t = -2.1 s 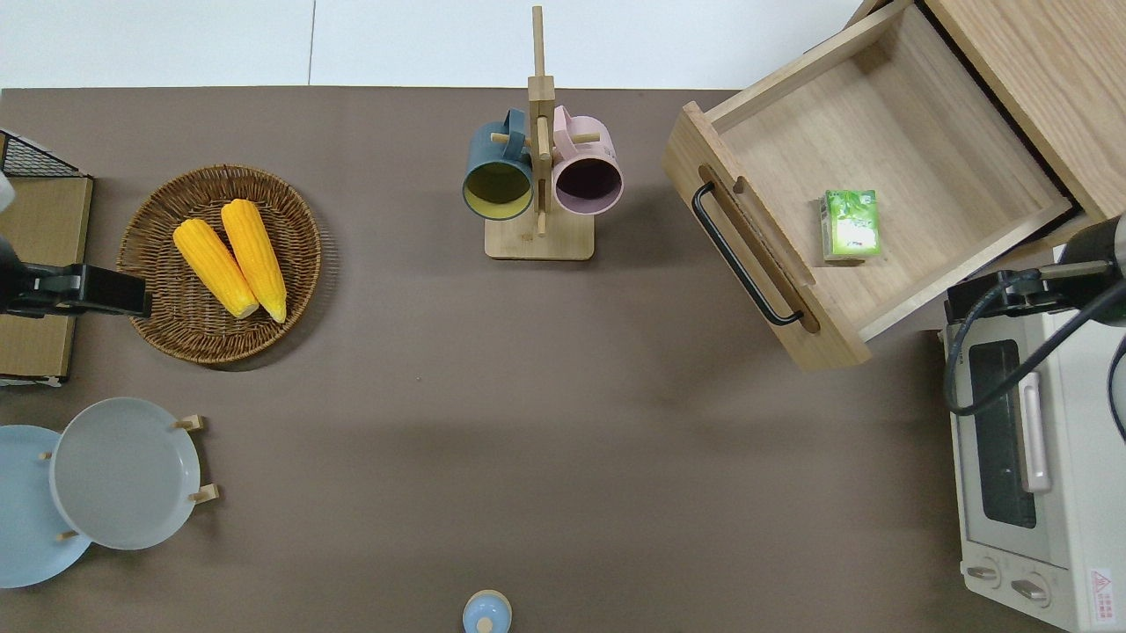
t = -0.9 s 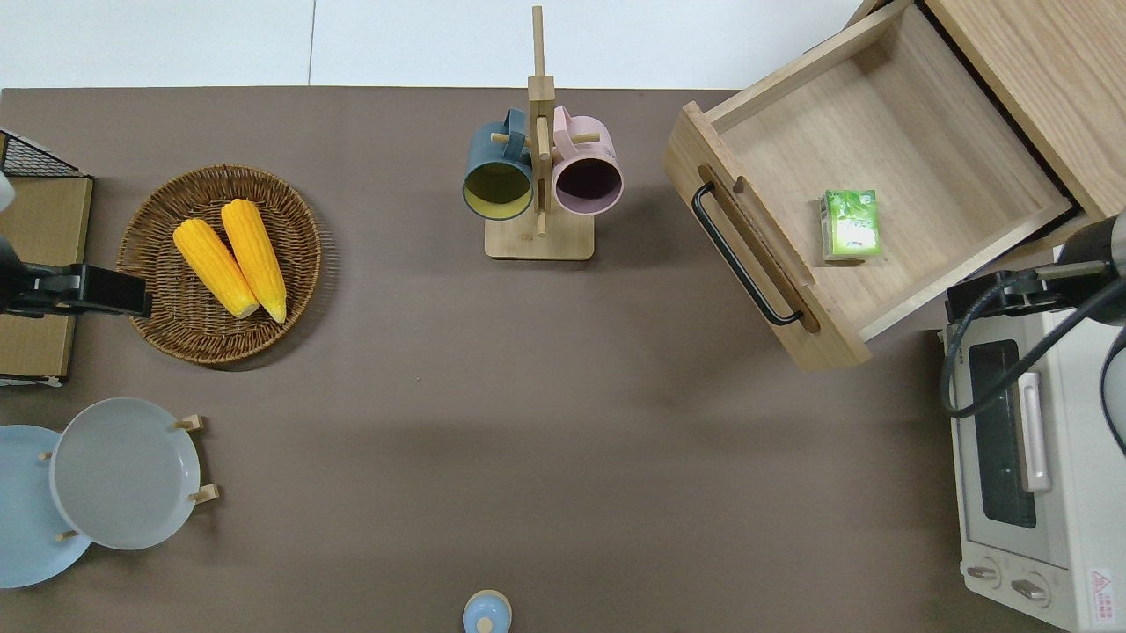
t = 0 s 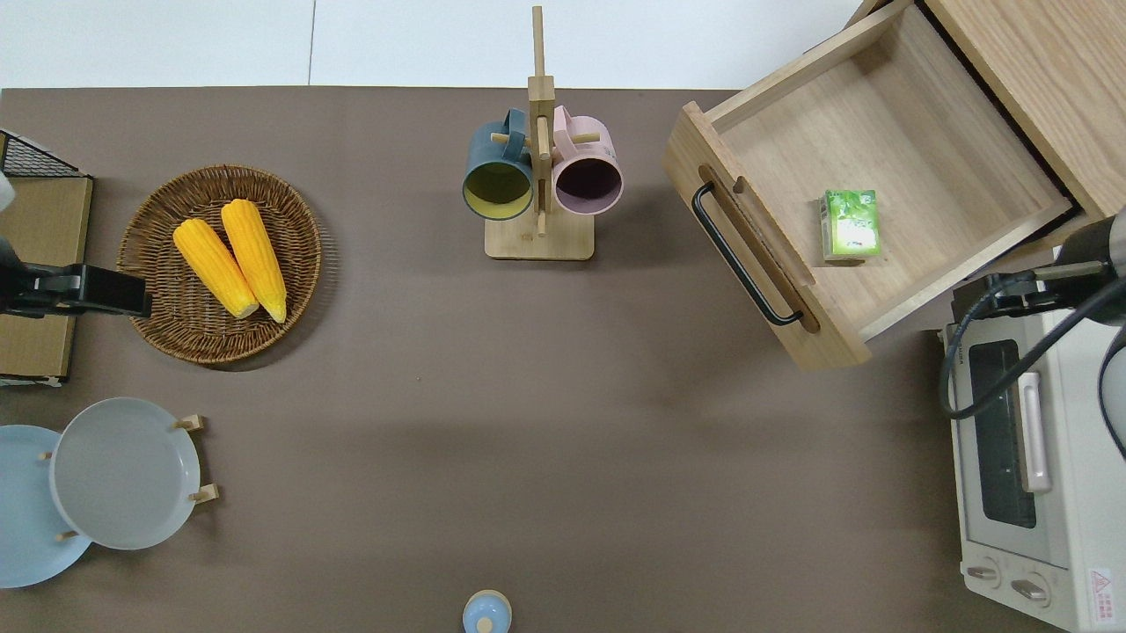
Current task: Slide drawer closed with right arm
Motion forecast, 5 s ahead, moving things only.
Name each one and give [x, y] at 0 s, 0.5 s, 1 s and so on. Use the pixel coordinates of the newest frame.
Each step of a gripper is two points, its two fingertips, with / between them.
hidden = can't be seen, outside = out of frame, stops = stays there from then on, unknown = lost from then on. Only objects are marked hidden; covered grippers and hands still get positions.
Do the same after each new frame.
wooden drawer with black handle: [866, 186] [866, 186] [866, 186] [866, 186] [866, 186] [866, 186] [866, 186] [866, 186] [868, 184] [905, 161] [944, 138]
right gripper: [955, 294]/[955, 311] [988, 299]/[988, 317] [944, 302]/[944, 322] [865, 311]/[865, 332] [735, 303]/[733, 323] [714, 286]/[718, 302] [732, 269]/[740, 283] [747, 256]/[755, 269] [754, 250]/[763, 262] [793, 225]/[802, 237] [833, 201]/[842, 213]

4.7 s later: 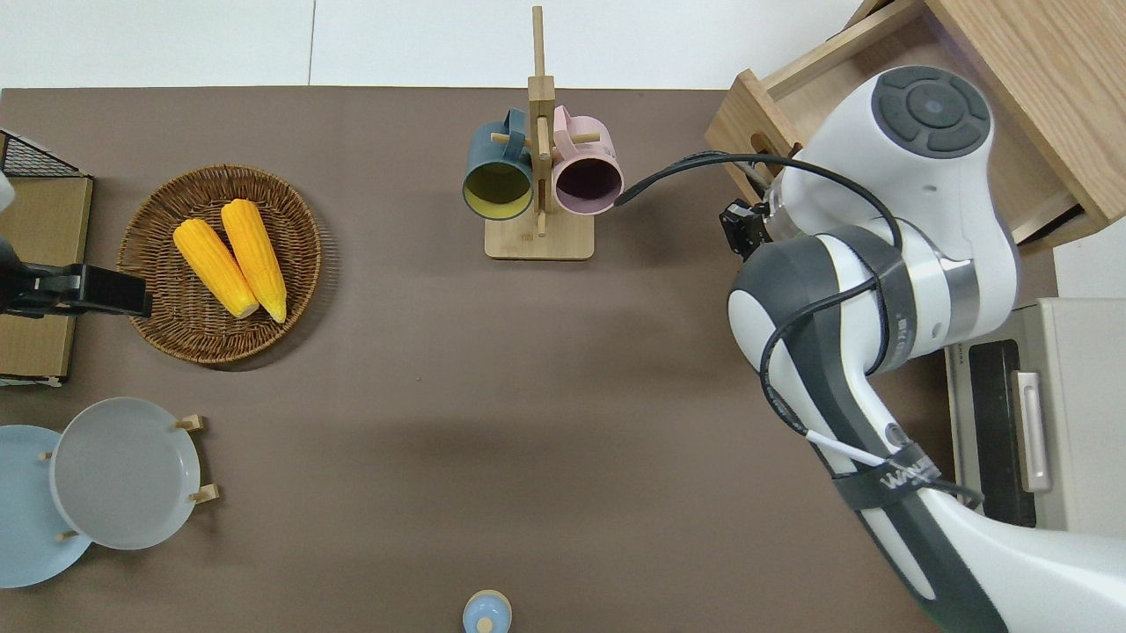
wooden drawer with black handle: [922, 151] [955, 131] [988, 110] [1015, 93] [1039, 78] [1056, 67] stops
right gripper: [809, 215]/[818, 227] [845, 194]/[853, 206] [880, 173]/[889, 186] [911, 160]/[920, 172] [939, 150]/[948, 163] [959, 144]/[968, 156] [962, 142]/[971, 155] [952, 151]/[961, 164] [938, 162]/[947, 176] [927, 201]/[935, 217] [917, 249]/[923, 268]

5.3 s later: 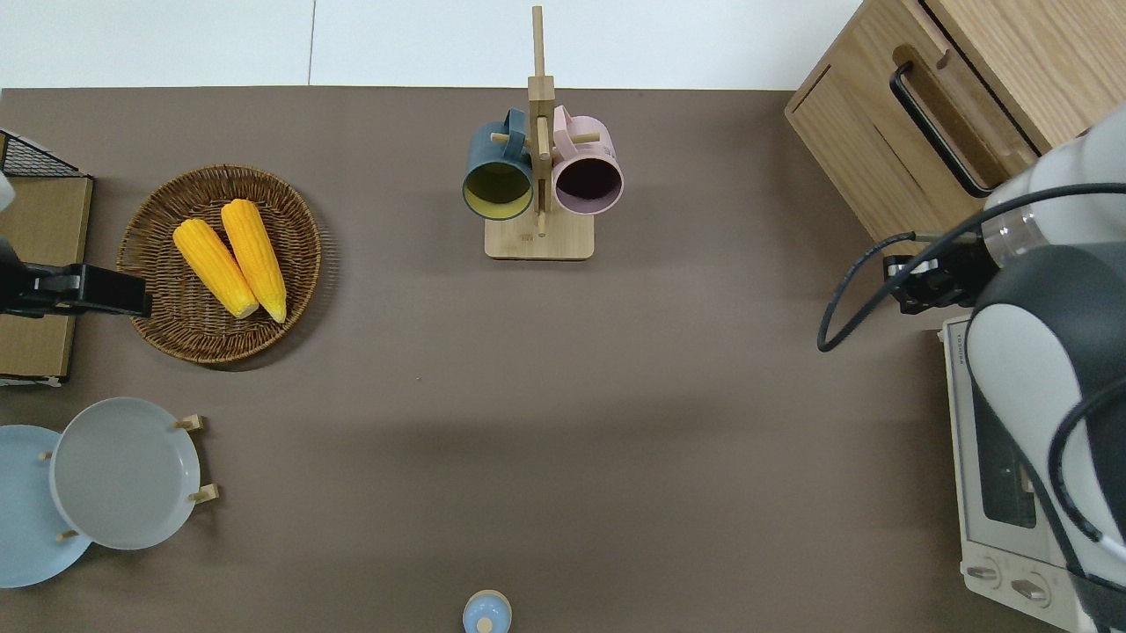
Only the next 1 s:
right gripper: [911, 271]/[917, 290] [939, 292]/[941, 311] [955, 290]/[957, 309]

